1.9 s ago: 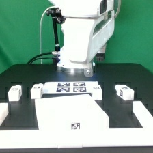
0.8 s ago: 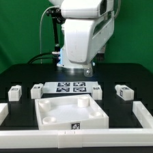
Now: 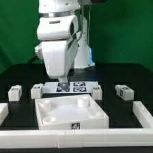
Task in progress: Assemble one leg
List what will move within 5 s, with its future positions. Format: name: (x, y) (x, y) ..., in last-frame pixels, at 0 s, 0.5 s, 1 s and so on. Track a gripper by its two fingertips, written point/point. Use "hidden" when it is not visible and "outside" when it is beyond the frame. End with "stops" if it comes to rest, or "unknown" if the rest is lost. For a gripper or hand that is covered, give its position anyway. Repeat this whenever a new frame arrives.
white square tabletop: (70, 114) (70, 114) (70, 114) (70, 114) (69, 114) (67, 114) (65, 114) (72, 115) (91, 116) (108, 118) (108, 118)
gripper: (66, 87)/(70, 77) (66, 89)/(68, 79) (65, 100)/(63, 91) (64, 104)/(62, 94) (63, 108)/(62, 97) (62, 103)/(62, 102) (62, 103)/(62, 102) (70, 103)/(70, 102) (92, 104)/(92, 103) (101, 107)/(101, 106) (102, 111)/(99, 102)

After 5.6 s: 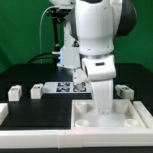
gripper: (102, 113)/(99, 100) (99, 102)/(99, 92) (99, 96)/(102, 86) (95, 95)/(108, 87) (105, 90)/(124, 86) (119, 89)/(138, 85) (118, 87)/(137, 83) (118, 87)/(136, 83) (115, 93)/(134, 89) (118, 93)/(130, 91) (120, 93)/(128, 91)

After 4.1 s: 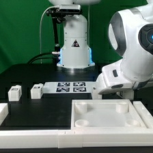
white table leg with tags: (125, 92) (124, 92) (124, 91) (126, 86) (128, 81) (124, 82) (121, 83) (123, 85) (137, 92) (137, 96) (133, 100)
gripper: (115, 94)/(134, 90) (118, 93)/(130, 91) (120, 93)/(128, 91) (122, 84)/(130, 82) (125, 81)/(134, 80) (123, 84)/(132, 82) (114, 83)/(125, 82) (116, 86)/(126, 84) (129, 95)/(140, 93) (130, 95)/(141, 94) (125, 102)/(136, 101)

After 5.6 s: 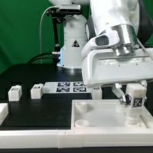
white table leg with tags: (135, 102) (136, 105) (133, 107) (132, 107) (132, 107) (132, 107) (133, 107) (134, 107) (134, 107) stops
gripper: (128, 103)/(139, 102) (131, 107)/(141, 105) (126, 110)/(137, 108) (119, 112)/(143, 108) (119, 113)/(143, 108) (120, 112)/(144, 108) (125, 105)/(149, 99) (125, 105)/(151, 98) (119, 108)/(144, 102) (125, 106)/(137, 104) (127, 105)/(140, 104)

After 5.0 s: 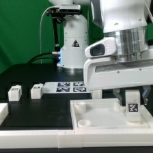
white square tabletop: (108, 117) (112, 117) stops
white table leg with tags: (133, 107) (134, 107) (136, 108) (137, 108) (137, 108) (137, 108) (135, 108) (134, 108) (134, 108) (136, 109) (137, 109)
gripper: (127, 105)/(140, 104) (131, 105)/(141, 106) (135, 104)/(143, 108) (129, 104)/(152, 107) (125, 110)/outside (125, 111)/(148, 107) (130, 110)/(143, 108) (128, 109)/(140, 109) (130, 108)/(138, 110) (132, 108)/(138, 111) (126, 107)/(149, 110)

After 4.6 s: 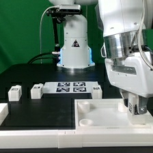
gripper: (130, 107)/(140, 111) (127, 107)/(152, 109) (123, 109)/outside (126, 109)/(149, 107) (130, 109)/(144, 107) (126, 107)/(138, 109) (130, 106)/(135, 109) (132, 105)/(135, 109) (124, 104)/(147, 108) (122, 107)/(152, 107) (125, 107)/(148, 106)

